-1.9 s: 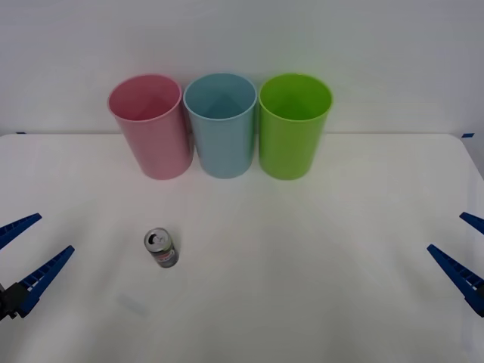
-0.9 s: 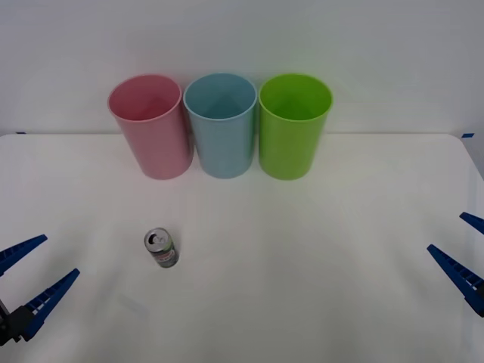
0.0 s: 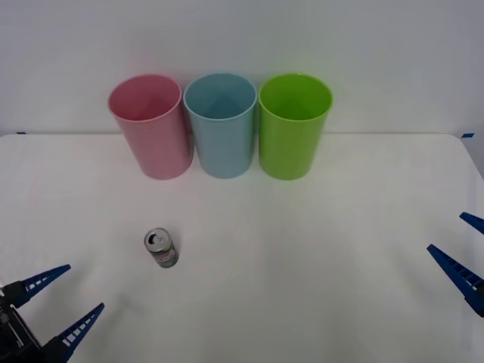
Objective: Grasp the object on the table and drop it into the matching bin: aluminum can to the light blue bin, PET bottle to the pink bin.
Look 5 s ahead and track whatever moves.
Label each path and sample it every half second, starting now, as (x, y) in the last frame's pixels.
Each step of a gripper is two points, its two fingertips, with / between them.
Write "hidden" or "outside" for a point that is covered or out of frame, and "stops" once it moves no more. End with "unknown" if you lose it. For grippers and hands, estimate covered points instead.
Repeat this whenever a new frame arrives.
left gripper: (70, 266)/(103, 305) (83, 261)/(116, 298) (97, 255)/(130, 292) (112, 251)/(144, 286) (127, 247)/(159, 280) (138, 242)/(171, 273) (147, 236)/(180, 265) (153, 230)/(186, 259) (156, 230)/(185, 254) (157, 234)/(178, 247) (154, 237)/(169, 246)

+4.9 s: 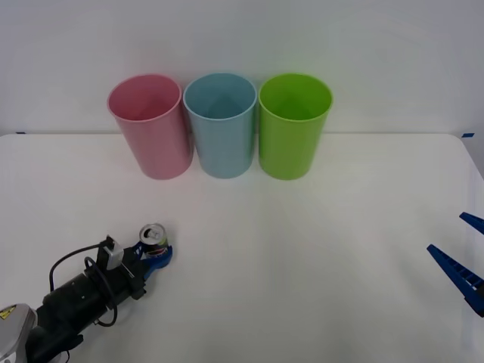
Pepsi aluminum can: (156, 243) (137, 238) (125, 219) (113, 188) (114, 150) (135, 109) (158, 78) (180, 57) (190, 45) (202, 40) (209, 39)
left gripper: (156, 237)/(171, 247) (139, 233)/(155, 241) (129, 213)/(146, 219) (118, 181)/(136, 186) (119, 143)/(138, 147) (139, 103)/(157, 108) (161, 73)/(178, 77) (182, 52)/(199, 56) (191, 42)/(208, 46) (203, 38)/(220, 41) (210, 37)/(227, 41)

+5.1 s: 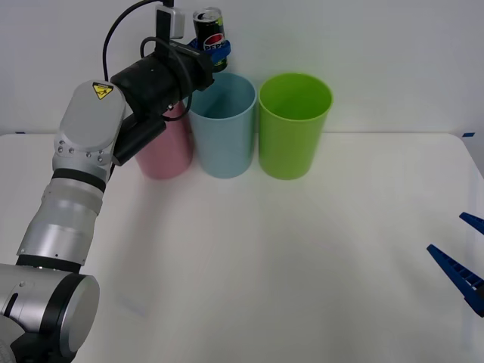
Pepsi aluminum can: (211, 39) (214, 57) (222, 132) hidden hidden hidden hidden hidden hidden hidden hidden
left gripper: (212, 37)/(228, 41) (211, 36)/(232, 41) (205, 32)/(244, 43) (202, 34)/(246, 46) (196, 45)/(236, 56) (188, 64)/(226, 79) (151, 89)/(190, 106) (95, 124)/(130, 146) (57, 162)/(90, 192) (36, 184)/(69, 217) (14, 206)/(48, 242)

